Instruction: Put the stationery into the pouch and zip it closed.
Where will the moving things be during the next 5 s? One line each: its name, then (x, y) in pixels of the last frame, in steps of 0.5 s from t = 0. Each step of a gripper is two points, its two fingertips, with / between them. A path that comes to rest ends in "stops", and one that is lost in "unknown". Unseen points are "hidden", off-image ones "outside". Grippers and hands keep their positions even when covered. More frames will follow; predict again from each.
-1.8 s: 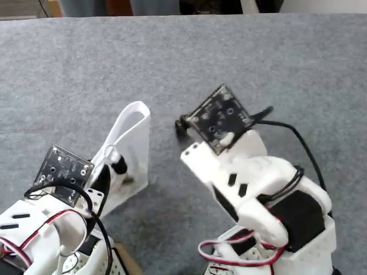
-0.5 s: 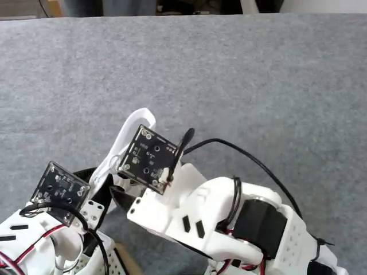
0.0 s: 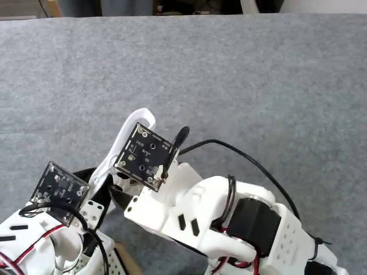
right gripper: (109, 187)/(118, 173) (111, 181)/(113, 174) (114, 190)/(117, 181) (117, 197)/(120, 186) (114, 192)/(118, 184) (113, 187)/(116, 181) (114, 181)/(118, 175) (119, 174)/(123, 167) (149, 151)/(154, 143) (135, 165)/(139, 157) (121, 179)/(124, 170)

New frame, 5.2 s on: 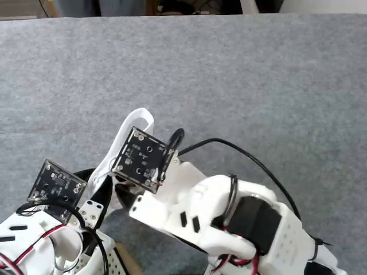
right gripper: (115, 184)/(118, 176) (117, 191)/(120, 181) (118, 194)/(121, 184) (110, 186)/(113, 180) (110, 179)/(113, 175) (110, 182)/(113, 164) (111, 184)/(114, 153) (112, 185)/(114, 145) (117, 182)/(115, 153) (121, 190)/(122, 153) (118, 201)/(126, 147)

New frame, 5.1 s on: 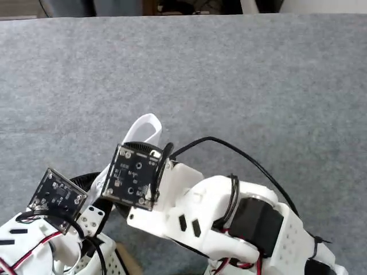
translucent white zipper pouch: (122, 168) (120, 169) (120, 168) (123, 167) (128, 162) (134, 157) (140, 152) (140, 156) (140, 162) (143, 167) (138, 157)
left gripper: (107, 174)/(114, 180) (104, 174)/(111, 179) (103, 173)/(110, 178) (107, 170)/(113, 175) (113, 168)/(119, 174) (119, 167)/(124, 173) (119, 175)/(124, 179) (117, 180)/(146, 213) (116, 170)/(162, 222) (114, 154)/(163, 204) (121, 154)/(136, 170)
right gripper: (114, 201)/(122, 145) (115, 180)/(120, 156) (118, 167)/(122, 162) (125, 166)/(129, 161) (138, 158)/(141, 152) (150, 149)/(154, 144) (162, 135)/(166, 130) (163, 143)/(167, 138) (158, 163)/(162, 157) (155, 177)/(158, 171) (154, 179)/(158, 173)

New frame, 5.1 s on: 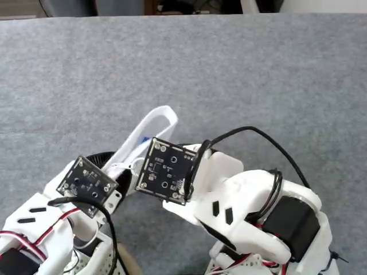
translucent white zipper pouch: (137, 155) (138, 160) (137, 165) (136, 170) (128, 174) (123, 175) (121, 156) (114, 153) (106, 164) (104, 164) (97, 165)
left gripper: (123, 154)/(130, 162) (123, 164)/(129, 171) (121, 167)/(127, 174) (118, 170)/(125, 178) (107, 173)/(115, 182) (99, 176)/(109, 185) (111, 144)/(119, 149) (110, 126)/(119, 129) (102, 134)/(114, 136) (94, 159)/(109, 164) (82, 159)/(97, 160)
right gripper: (154, 179)/(158, 172) (154, 174)/(158, 168) (165, 160)/(169, 154) (177, 146)/(181, 140) (200, 153)/(205, 147) (235, 143)/(240, 137) (230, 136)/(236, 131) (230, 138)/(239, 133) (231, 145)/(247, 142) (236, 154)/(260, 151) (240, 163)/(274, 155)

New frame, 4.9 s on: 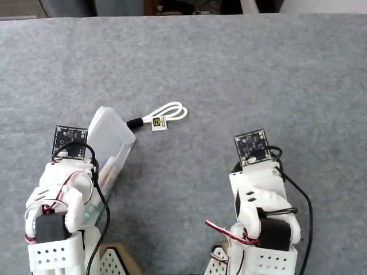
translucent white zipper pouch: (100, 164) (84, 167) (69, 171) (53, 174) stops
left gripper: (84, 159)/(96, 160) (75, 158)/(99, 159) (67, 157)/(102, 157) (59, 156)/(104, 155) (87, 171)/(103, 172) (91, 175)/(103, 176) stops
right gripper: (239, 163)/(274, 154) (241, 164)/(276, 156) (244, 166)/(279, 158) (246, 167)/(282, 160) (244, 170)/(276, 164) (241, 181)/(272, 175) stops

